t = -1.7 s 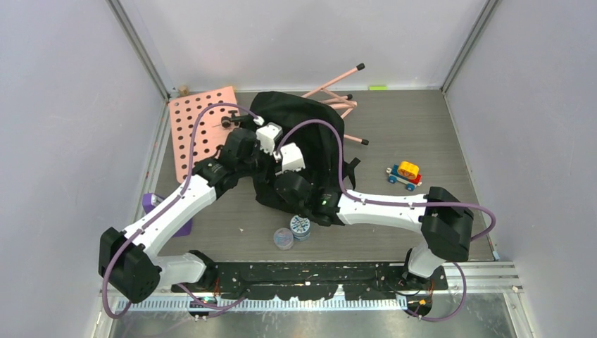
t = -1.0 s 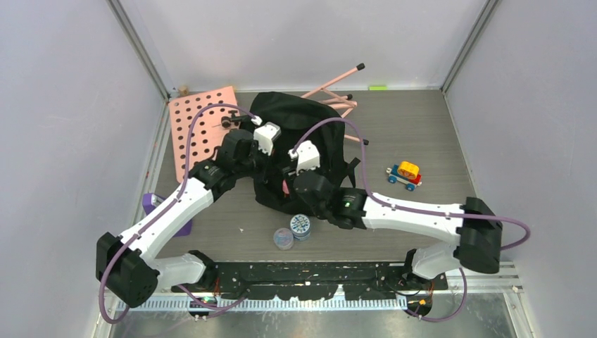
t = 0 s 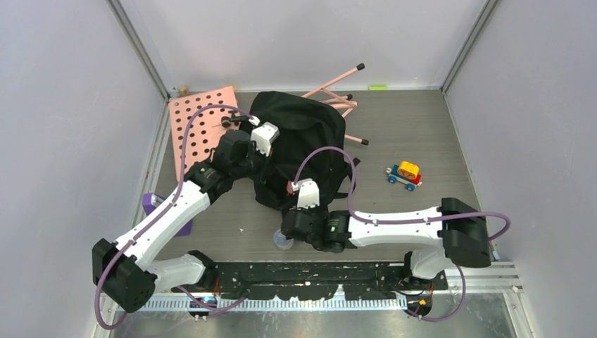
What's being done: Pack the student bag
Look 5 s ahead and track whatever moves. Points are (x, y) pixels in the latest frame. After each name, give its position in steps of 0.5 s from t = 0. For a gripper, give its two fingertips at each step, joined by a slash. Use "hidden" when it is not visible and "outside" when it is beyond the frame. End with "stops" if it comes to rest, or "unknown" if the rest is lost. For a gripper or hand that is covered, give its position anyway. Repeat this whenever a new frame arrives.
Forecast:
robot's right gripper: (290, 222)/(314, 216) (288, 222)/(314, 216) (296, 221)/(314, 217) (300, 220)/(320, 215) (279, 197)/(300, 188) (263, 184)/(283, 174) (268, 178)/(288, 169) (266, 180)/(286, 173) (270, 184)/(293, 173) (268, 197)/(283, 183) (268, 205)/(279, 194)

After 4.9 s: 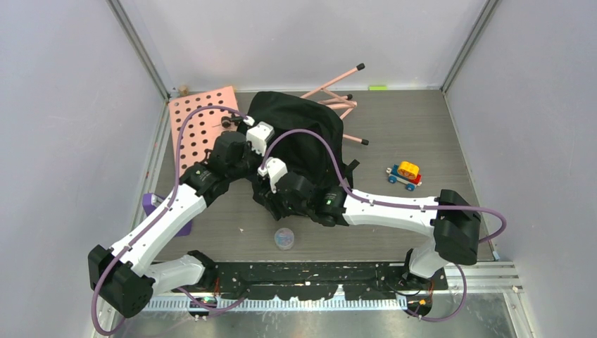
robot's left gripper: (270, 167)/(270, 168) (266, 167)/(267, 167) (265, 167)/(266, 168) (266, 171)/(267, 172) (270, 170)/(271, 171) (270, 172)/(271, 173) (269, 173)/(269, 174) (268, 175)/(269, 175) (268, 175)/(269, 175) (269, 176)/(269, 176) (279, 185)/(280, 186)
robot's right gripper: (268, 206)/(278, 195) (267, 202)/(275, 194) (273, 210)/(286, 196) (272, 203)/(275, 200) (280, 199)/(280, 199) (274, 206)/(279, 200) (274, 220)/(296, 208) (272, 235)/(299, 229) (275, 237)/(299, 232) (283, 241)/(301, 236) (298, 209)/(319, 202)

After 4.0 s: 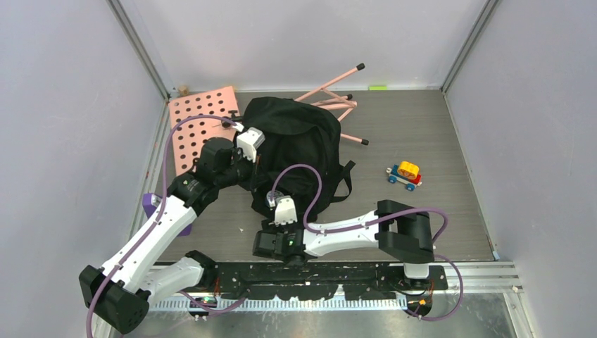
robot's left gripper: (268, 175)/(269, 175) (269, 176)/(270, 177) (277, 184)/(279, 186) (248, 159)/(265, 172) (224, 150)/(246, 158) (224, 150)/(246, 157) (224, 150)/(246, 157) (225, 150)/(247, 157) (227, 151)/(250, 158) (234, 157)/(258, 165) (243, 184)/(263, 187)
robot's right gripper: (276, 237)/(298, 232) (284, 241)/(302, 236) (297, 206)/(319, 200) (276, 202)/(296, 193) (269, 212)/(288, 203) (276, 205)/(296, 197) (272, 201)/(290, 193) (270, 203)/(292, 194) (270, 206)/(293, 194) (299, 195)/(321, 190) (320, 211)/(338, 207)

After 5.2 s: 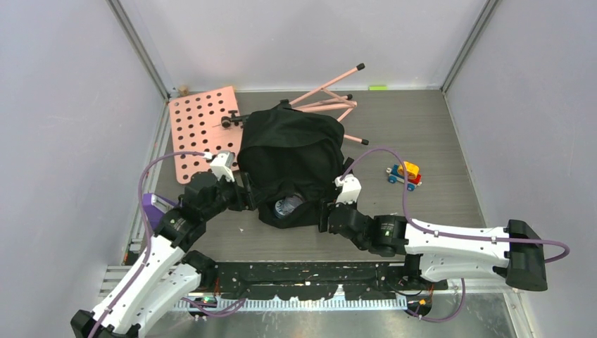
robot's left gripper: (250, 191)/(267, 192) (256, 194)/(262, 194) (255, 196)/(256, 196) (256, 198)/(257, 198) (252, 197)/(257, 198) (252, 180)/(264, 184) (300, 216)/(311, 222) (308, 218)/(321, 221) (311, 211)/(320, 212) (312, 211)/(316, 212) (310, 210)/(315, 211)
robot's right gripper: (317, 215)/(334, 211) (312, 210)/(323, 206) (321, 207)/(321, 207) (321, 213)/(321, 213) (309, 219)/(311, 218) (312, 201)/(336, 195) (314, 198)/(332, 194) (318, 194)/(323, 193) stops

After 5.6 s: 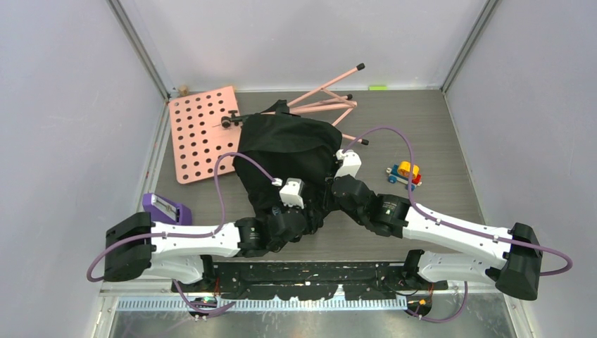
robot's left gripper: (309, 211)/(320, 213) (312, 211)/(314, 211) (308, 211)/(309, 211) (299, 210)/(300, 210) (284, 208)/(285, 208) (291, 215)/(299, 220) (304, 204)/(316, 211) (309, 202)/(316, 206) (314, 204)/(314, 204) (315, 202)/(315, 202) (307, 203)/(307, 203)
robot's right gripper: (318, 192)/(321, 191) (318, 191)/(321, 191) (320, 191)/(322, 190) (323, 188)/(326, 188) (328, 187)/(330, 186) (337, 182)/(340, 182) stops

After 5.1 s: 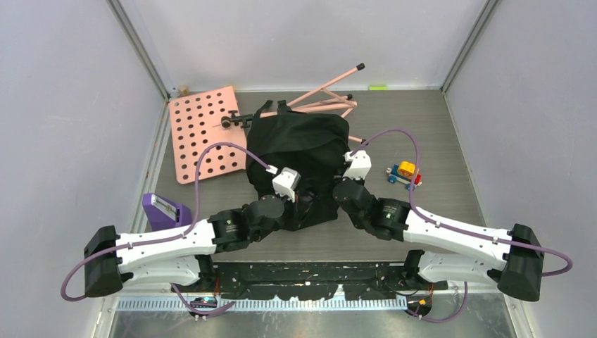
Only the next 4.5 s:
robot's left gripper: (308, 204)/(308, 204) (316, 211)/(317, 212) (318, 212)/(319, 213) (318, 212)/(319, 212) (312, 207)/(313, 207) (298, 210)/(298, 210) (310, 208)/(318, 214) (332, 216)/(345, 225) (324, 212)/(340, 219) (326, 209)/(340, 215)
robot's right gripper: (334, 182)/(337, 181) (337, 190)/(356, 193) (328, 194)/(340, 199) (325, 193)/(330, 195) (331, 195)/(332, 195) (343, 191)/(344, 192) (341, 185)/(350, 189) (347, 181)/(359, 185) stops

